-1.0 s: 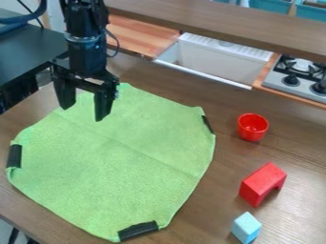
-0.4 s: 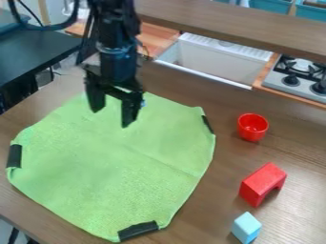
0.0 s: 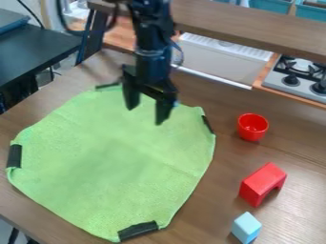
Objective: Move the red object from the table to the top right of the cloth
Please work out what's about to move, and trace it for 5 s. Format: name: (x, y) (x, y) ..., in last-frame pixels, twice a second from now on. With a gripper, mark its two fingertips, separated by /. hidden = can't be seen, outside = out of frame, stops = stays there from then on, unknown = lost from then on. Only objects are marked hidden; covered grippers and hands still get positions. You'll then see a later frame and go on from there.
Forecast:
small red bowl: (253, 127) (253, 127) (252, 127) (252, 127) (247, 127) (237, 138) (232, 143) (231, 143) (231, 144) stops
black robot gripper: (131, 109)/(159, 124) (181, 110)/(211, 122) (211, 111)/(241, 122) (235, 112)/(267, 123) (233, 121)/(264, 135) (230, 132)/(255, 144) (237, 132)/(246, 135) (225, 124)/(248, 134) (213, 123)/(243, 136) (206, 128)/(232, 141) (207, 136)/(222, 143)

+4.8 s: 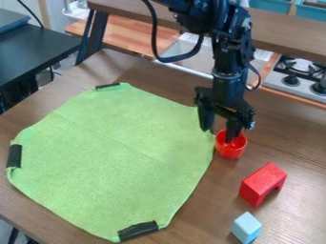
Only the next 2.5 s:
small red bowl: (231, 144) (227, 147) (224, 148) (213, 140) (195, 127) (181, 117)
black robot gripper: (205, 130)/(228, 143) (208, 141)/(215, 144) (206, 143)/(213, 146) (195, 137)/(202, 140) (178, 125)/(185, 128) (165, 116)/(171, 118)

